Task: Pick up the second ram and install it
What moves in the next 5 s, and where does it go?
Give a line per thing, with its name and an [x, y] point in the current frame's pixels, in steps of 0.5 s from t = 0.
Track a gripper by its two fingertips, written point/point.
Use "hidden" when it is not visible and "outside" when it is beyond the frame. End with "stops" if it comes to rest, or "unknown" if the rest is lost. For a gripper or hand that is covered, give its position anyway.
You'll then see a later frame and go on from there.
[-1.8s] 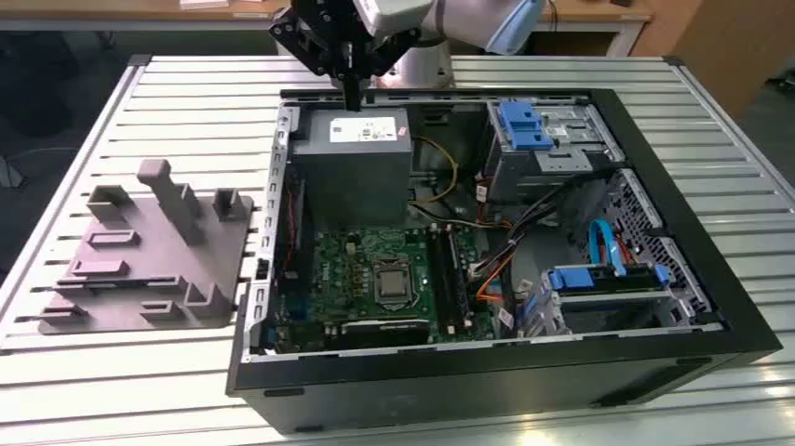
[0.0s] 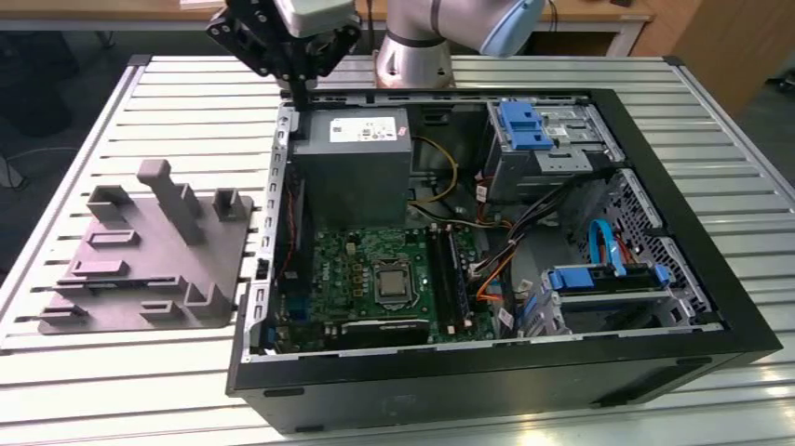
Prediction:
gripper: [303, 114]/[302, 114] [286, 115]/[285, 115] [274, 116]/[273, 116] [260, 116]/[260, 116] [247, 117]/[246, 117] [232, 118]/[232, 118] [220, 118]/[219, 118] [208, 119]/[208, 119] [192, 120]/[191, 120] [183, 122]/[182, 122] [174, 126]/[173, 126]

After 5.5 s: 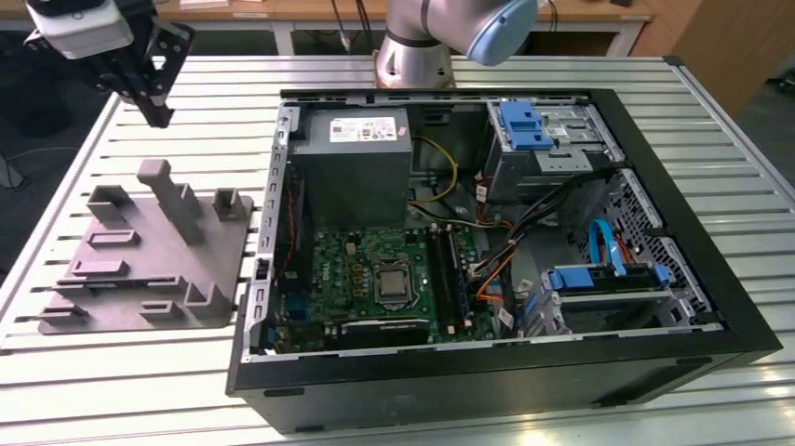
gripper: [162, 134]/[162, 134] [148, 142]/[148, 142] [136, 150]/[136, 150] [127, 156]/[126, 156] [120, 161]/[120, 161] [114, 167]/[113, 167] [108, 173]/[108, 173] [108, 179]/[107, 179] [106, 186]/[105, 186] [105, 191]/[104, 191] [103, 197]/[103, 197]

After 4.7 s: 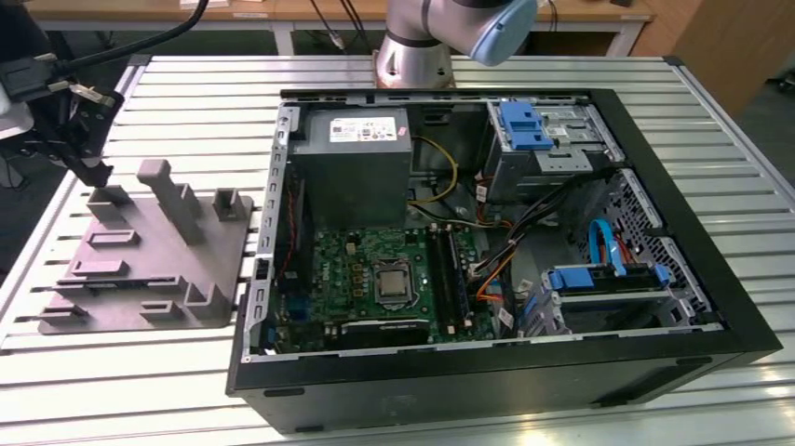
gripper: [104, 193]/[104, 193] [103, 199]/[102, 199] [100, 204]/[100, 204] [98, 210]/[98, 210] [100, 216]/[99, 216] [101, 222]/[101, 222] [102, 226]/[101, 226] [103, 230]/[102, 230] [102, 234]/[102, 234] [101, 238]/[101, 238] [102, 241]/[101, 241]

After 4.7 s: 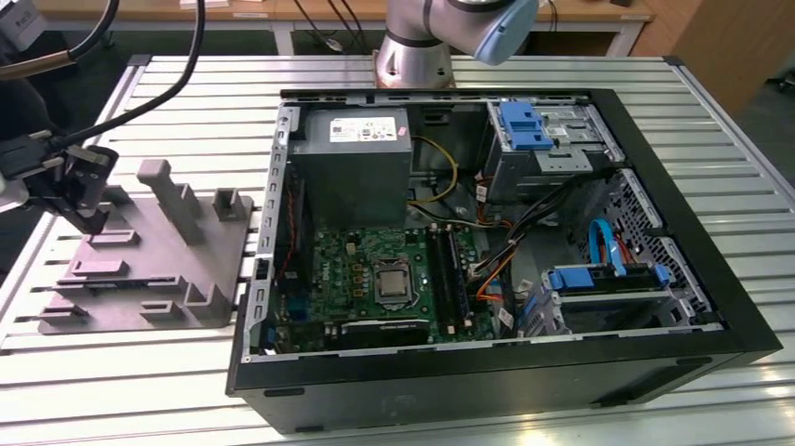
gripper: [101, 239]/[101, 239] [102, 243]/[101, 243] [101, 246]/[100, 246] [101, 250]/[100, 250] [100, 254]/[99, 254] [100, 256]/[99, 256] [100, 259]/[100, 259] [100, 261]/[100, 261] [101, 266]/[100, 266] [105, 271]/[104, 271] [106, 275]/[105, 275]

